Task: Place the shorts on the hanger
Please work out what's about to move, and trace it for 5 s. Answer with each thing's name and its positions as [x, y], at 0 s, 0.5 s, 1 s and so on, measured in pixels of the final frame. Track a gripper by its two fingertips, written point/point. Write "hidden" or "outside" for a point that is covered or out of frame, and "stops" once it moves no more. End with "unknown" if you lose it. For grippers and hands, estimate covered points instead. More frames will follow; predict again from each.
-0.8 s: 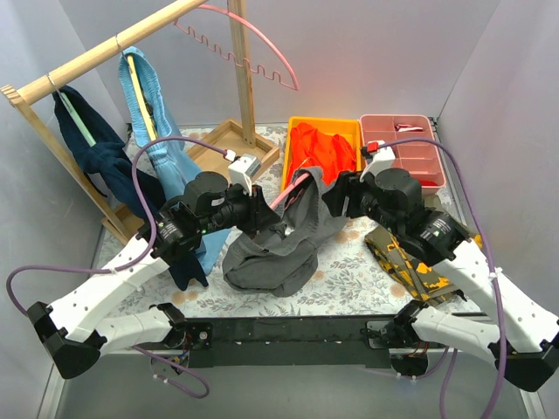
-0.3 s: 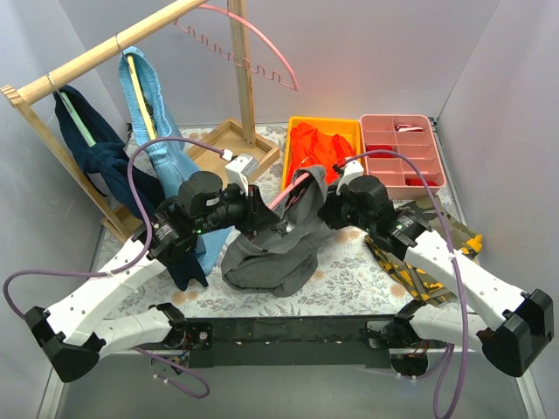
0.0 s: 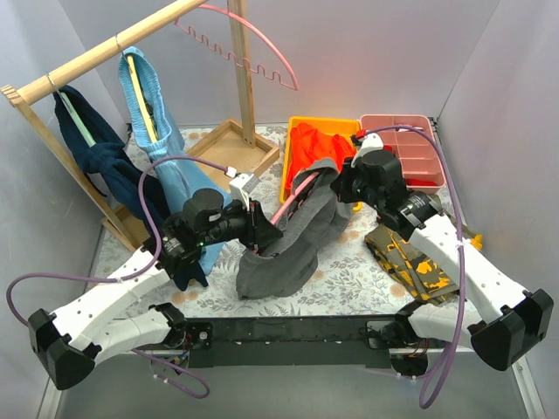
grey shorts: [292, 234] [290, 235] [282, 219] [275, 221] [270, 219] [265, 216] [253, 202] [233, 167] [217, 138] [206, 138] [203, 135]
pink hanger: [286, 209] [289, 205] [286, 178] [281, 175] [274, 170] [268, 165] [254, 147] [231, 112] [213, 83] [192, 76] [183, 72]
robot's left gripper: [281, 232]/[283, 233] [284, 234]/[286, 235] [278, 200]/[280, 202] [273, 190]/[276, 191] [264, 193]/[268, 194] [256, 194]/[258, 198] [240, 166]/[244, 167] [227, 144]/[231, 143] [233, 104]/[238, 102] [207, 87]/[211, 84] [200, 79]/[204, 76]
robot's right gripper: [334, 184]/[334, 184] [327, 182]/[334, 182] [343, 150]/[368, 149] [343, 146]/[363, 146] [352, 129]/[373, 127] [338, 141]/[355, 146] [273, 199]/[288, 197] [233, 197]/[247, 194] [225, 195]/[239, 191] [229, 201]/[243, 197] [232, 204]/[247, 199]

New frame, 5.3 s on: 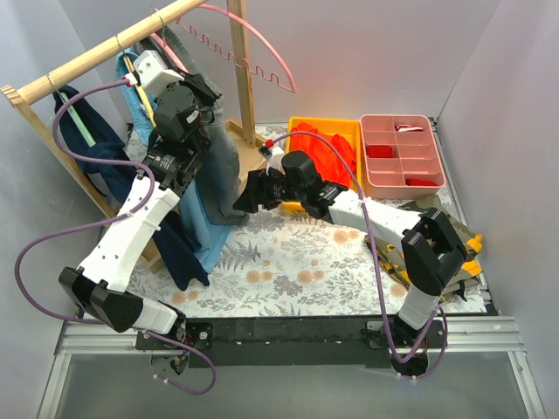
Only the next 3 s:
grey shorts: [202, 133] [199, 134] [197, 137] [194, 140] stops
pink hanger: [179, 71] [170, 77] [169, 77] stops
robot's left gripper: [193, 77]/[197, 73] [186, 85]/[189, 82] [184, 94]/[211, 75] [172, 105]/[208, 93] [233, 107]/[266, 109] [278, 208]/[307, 215] [267, 234]/[294, 238]
robot's right gripper: [234, 206]/[249, 201] [235, 207]/[250, 202] [240, 208]/[256, 202] [262, 204]/[281, 195] [306, 199]/[333, 194] [334, 218]/[362, 216] [335, 227]/[363, 227]

